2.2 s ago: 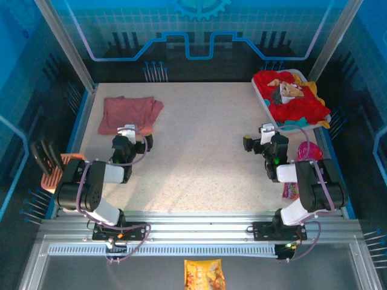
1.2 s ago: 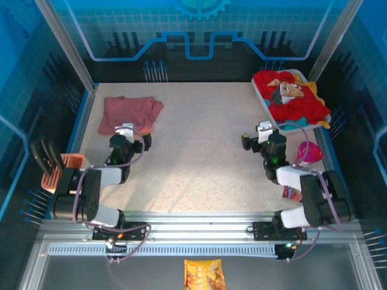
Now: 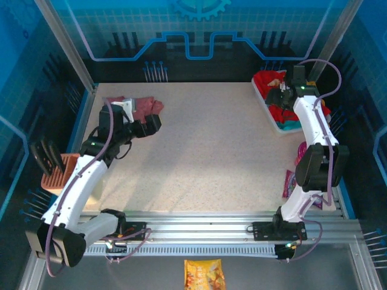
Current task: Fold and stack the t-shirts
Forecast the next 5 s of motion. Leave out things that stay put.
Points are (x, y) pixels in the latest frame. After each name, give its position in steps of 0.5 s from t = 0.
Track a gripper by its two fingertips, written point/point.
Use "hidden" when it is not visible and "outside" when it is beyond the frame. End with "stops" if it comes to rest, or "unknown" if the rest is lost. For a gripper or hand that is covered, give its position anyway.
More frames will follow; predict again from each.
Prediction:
red t-shirt with teddy bear print: (290, 98) (290, 98) (289, 95) (274, 95) (255, 107) (255, 123) (252, 134) (253, 133) (248, 133) (237, 132) (216, 144)
robot's left gripper: (139, 124)/(158, 120) (146, 133)/(165, 130) (146, 133)/(164, 130) (147, 131)/(166, 128) (148, 129)/(167, 125) (150, 123)/(169, 119) (151, 126)/(169, 122) (150, 130)/(169, 125) (150, 130)/(169, 126) (143, 118)/(162, 114) (121, 118)/(141, 111)
robot's right gripper: (271, 101)/(287, 105) (279, 110)/(286, 112) (284, 106)/(284, 107) (250, 53)/(251, 53) (213, 74)/(213, 73) (189, 144)/(196, 140) (233, 109)/(254, 111) (248, 103)/(263, 105) (257, 101)/(257, 101) (210, 84)/(210, 84) (155, 122)/(157, 120)

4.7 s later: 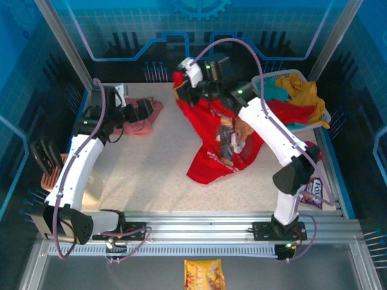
red t-shirt with teddy bear print: (233, 132) (204, 152) (199, 152) (199, 152) (199, 152) (199, 152) (199, 152) (194, 141) (187, 136) (183, 138) (183, 138)
robot's left gripper: (129, 113)/(149, 107) (123, 118)/(143, 111) (141, 139)/(158, 133) (165, 133)/(176, 132) (176, 129)/(184, 130) (175, 135)/(186, 136) (183, 135)/(183, 135) (155, 103)/(156, 103) (133, 115)/(134, 115) (127, 114)/(140, 105) (144, 161)/(149, 159)
robot's right gripper: (175, 92)/(176, 92) (157, 130)/(168, 120) (214, 151)/(234, 147) (218, 185)/(233, 186) (207, 184)/(219, 187) (211, 185)/(219, 187) (215, 182)/(215, 182) (245, 146)/(246, 146) (244, 135)/(249, 136) (231, 159)/(250, 161) (218, 169)/(237, 170)

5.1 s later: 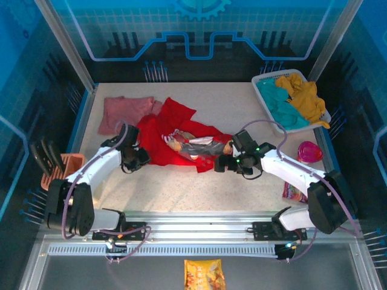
robot's left gripper: (144, 164)/(148, 163) (146, 166)/(152, 162) (148, 163)/(148, 163) (146, 106)/(146, 106) (146, 104)/(146, 104) (144, 105)/(144, 105) (140, 100)/(140, 100) (133, 99)/(134, 99) (138, 101)/(138, 101) (140, 103)/(140, 103) (141, 103)/(142, 103)
robot's right gripper: (218, 168)/(237, 170) (218, 167)/(237, 169) (220, 168)/(239, 170) (206, 180)/(225, 179) (210, 168)/(227, 168) (226, 165)/(240, 166) (237, 159)/(237, 160) (255, 140)/(256, 141) (251, 149)/(251, 149) (236, 143)/(250, 148) (222, 172)/(236, 169)

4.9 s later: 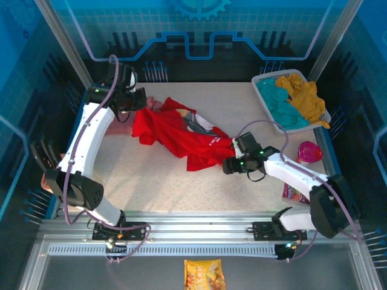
red t-shirt with teddy bear print: (186, 135) (186, 135) (186, 135) (186, 135) (187, 134) (191, 131) (195, 127) (195, 118) (195, 116) (196, 119) (197, 128)
robot's left gripper: (141, 103)/(141, 103) (142, 104)/(142, 104) (142, 105)/(142, 105) (142, 105)/(142, 104) (141, 105)/(141, 105) (138, 103)/(138, 103) (118, 96)/(118, 96) (125, 50)/(125, 50) (128, 14)/(128, 14) (140, 43)/(140, 43) (133, 137)/(134, 137)
robot's right gripper: (226, 168)/(239, 166) (220, 174)/(231, 169) (219, 168)/(227, 163) (219, 164)/(226, 160) (222, 166)/(227, 163) (235, 149)/(235, 149) (266, 110)/(266, 110) (268, 69)/(268, 69) (266, 28)/(267, 28) (284, 65)/(285, 65) (260, 152)/(260, 152)

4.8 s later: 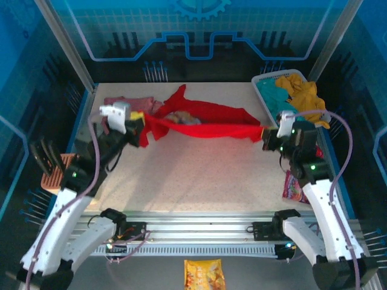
red t-shirt with teddy bear print: (197, 120) (197, 139) (196, 151) (196, 155) (196, 155) (196, 155) (196, 155) (197, 155) (198, 155) (202, 156) (205, 157)
robot's left gripper: (142, 114)/(142, 114) (135, 154)/(135, 154) (136, 163)/(140, 163) (134, 150)/(152, 150) (155, 107)/(168, 108) (167, 93)/(178, 94) (171, 96)/(180, 97) (170, 91)/(179, 92) (163, 102)/(171, 102) (163, 109)/(173, 110) (176, 101)/(184, 103)
robot's right gripper: (265, 130)/(265, 130) (254, 170)/(255, 170) (253, 180)/(256, 180) (248, 163)/(265, 169) (248, 145)/(261, 149) (247, 131)/(255, 132) (248, 135)/(254, 135) (253, 138)/(253, 138) (272, 133)/(273, 133) (281, 137)/(281, 137) (279, 137)/(279, 138)

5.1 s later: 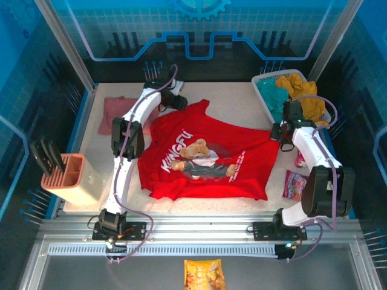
robot's left gripper: (175, 106)/(184, 108) (172, 116)/(174, 116) (167, 119)/(168, 119) (166, 104)/(174, 104) (171, 111)/(178, 111) (177, 113)/(181, 112) (175, 115)/(179, 115) (178, 115)/(178, 115) (179, 98)/(179, 98) (175, 80)/(175, 80) (163, 92)/(163, 92)
robot's right gripper: (279, 137)/(279, 137) (279, 137)/(279, 137) (284, 137)/(284, 137) (283, 137)/(283, 137) (280, 138)/(280, 138) (279, 137)/(279, 138) (279, 137)/(279, 138) (278, 137)/(278, 137) (274, 131)/(274, 131) (273, 124)/(273, 124) (274, 140)/(275, 140)

